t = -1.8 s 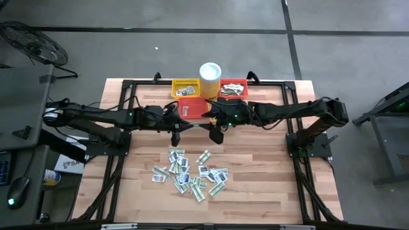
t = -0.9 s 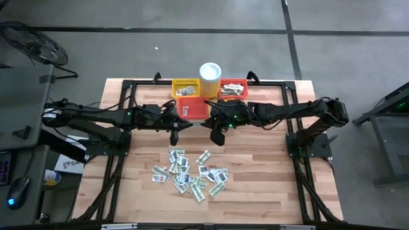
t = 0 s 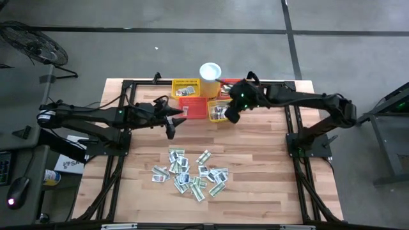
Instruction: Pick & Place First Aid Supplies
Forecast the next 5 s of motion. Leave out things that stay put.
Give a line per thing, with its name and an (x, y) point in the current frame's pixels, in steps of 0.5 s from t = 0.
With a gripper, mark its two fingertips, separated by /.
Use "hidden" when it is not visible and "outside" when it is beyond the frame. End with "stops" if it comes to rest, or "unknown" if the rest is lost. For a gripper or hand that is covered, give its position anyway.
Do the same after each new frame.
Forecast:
green-white wrapped bandage: (228, 107) (236, 87) (235, 87) stops
robot's left gripper: (183, 111)/(186, 118) (183, 112)/(186, 118) (181, 113)/(185, 118) (179, 113)/(183, 118) (175, 118)/(180, 123) (167, 131)/(171, 135) (166, 135)/(170, 140) (169, 139)/(171, 145) (169, 141)/(171, 147) stops
robot's right gripper: (227, 105)/(227, 105) (243, 86)/(243, 86) (235, 86)/(235, 86) (232, 88)/(234, 87) (236, 83)/(241, 81) (231, 102)/(234, 98) (220, 127)/(224, 122) (208, 148)/(210, 144) (207, 152)/(209, 148) (194, 159)/(196, 156) (204, 157)/(208, 153)

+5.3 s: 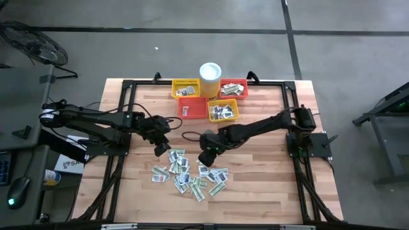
green-white wrapped bandage: (204, 157) (204, 157) hidden (205, 157) (206, 156) hidden hidden (231, 88) stops
robot's left gripper: (169, 142)/(171, 148) (169, 142)/(171, 148) (168, 142)/(170, 148) (168, 141)/(170, 147) (168, 141)/(170, 147) (169, 141)/(171, 147) (169, 139)/(172, 144) (174, 135)/(178, 139) (180, 129)/(184, 133) stops
robot's right gripper: (208, 156)/(211, 152) (206, 154)/(210, 150) (205, 154)/(209, 150) (210, 157)/(213, 154) (210, 155)/(210, 155) (216, 129)/(216, 129) (243, 90)/(243, 90) (240, 83)/(240, 83) (237, 87)/(237, 87) (239, 86)/(239, 86) (236, 88)/(238, 88)

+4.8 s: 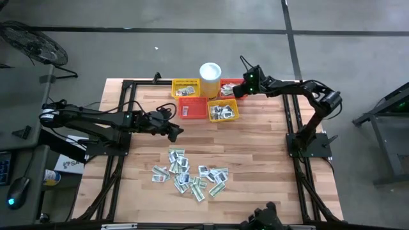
green-white wrapped bandage: (219, 172) (219, 172) (219, 172) (219, 172) (219, 172) (219, 172) (219, 172) (219, 172) (217, 172) (216, 172) (222, 151)
robot's left gripper: (179, 127)/(184, 130) (176, 129)/(180, 132) (163, 139)/(168, 142) (165, 146)/(169, 148) stops
robot's right gripper: (238, 89)/(238, 89) (233, 85)/(239, 83) (230, 93)/(234, 91) (219, 112)/(223, 109) (223, 138)/(228, 134) (228, 158)/(234, 157) (226, 170)/(232, 169) (220, 174)/(226, 173) (223, 172)/(226, 171) (224, 170)/(224, 170) (224, 157)/(224, 157)

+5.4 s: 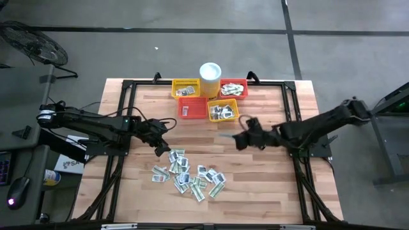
green-white wrapped bandage: (228, 135) (236, 110) (237, 94) (234, 90) stops
robot's left gripper: (168, 146)/(170, 150) (170, 145)/(172, 149) (181, 136)/(181, 142) (173, 127)/(173, 132) (172, 127)/(172, 131) (172, 131)/(171, 136) (172, 136)/(169, 141) (171, 140)/(168, 145) stops
robot's right gripper: (232, 137)/(232, 137) (243, 110)/(243, 110) (243, 95)/(243, 95) (239, 87)/(239, 87) (238, 89)/(239, 89) (241, 87)/(246, 85) (244, 117)/(248, 114) (231, 145)/(235, 141) (226, 164)/(229, 160) (223, 176)/(225, 172) (221, 177)/(222, 172)

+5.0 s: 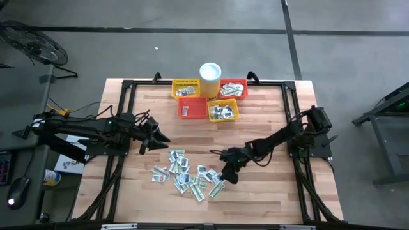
blue-white wipe packet: (219, 179) (219, 179) (219, 179) (219, 179) (218, 179) (217, 178) (215, 163) (217, 141) (221, 124) (224, 118) (228, 111)
robot's left gripper: (170, 142)/(168, 147) (170, 142)/(168, 147) (170, 142)/(168, 147) (170, 142)/(168, 147) (170, 142)/(168, 147) (170, 142)/(168, 147) (170, 142)/(168, 147) (170, 142)/(168, 146) (171, 136)/(171, 139) (172, 129)/(172, 132) (172, 123)/(172, 126)
robot's right gripper: (221, 177)/(222, 172) (221, 177)/(222, 171) (221, 177)/(223, 172) (221, 175)/(221, 173) (221, 175)/(221, 175) (219, 175)/(219, 175) (218, 162)/(218, 162) (219, 136)/(219, 136) (223, 118)/(223, 118) (226, 110)/(226, 110) (228, 105)/(229, 105)

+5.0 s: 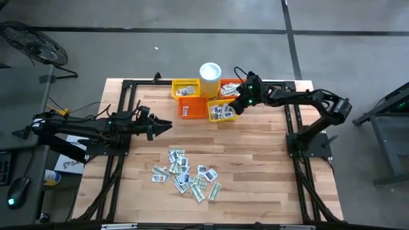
robot's left gripper: (172, 123)/(172, 126) (173, 122)/(173, 125) (177, 135)/(177, 138) (176, 140)/(175, 145) (169, 135)/(166, 141) (166, 136)/(163, 141) stops
robot's right gripper: (228, 105)/(229, 105) (227, 109)/(229, 106) (221, 137)/(221, 132) (224, 160)/(224, 155) (220, 168)/(221, 162) (213, 174)/(213, 167) (213, 175)/(213, 168) (212, 179)/(213, 173) (213, 178)/(214, 174) (215, 176)/(215, 175) (214, 175)/(214, 175)

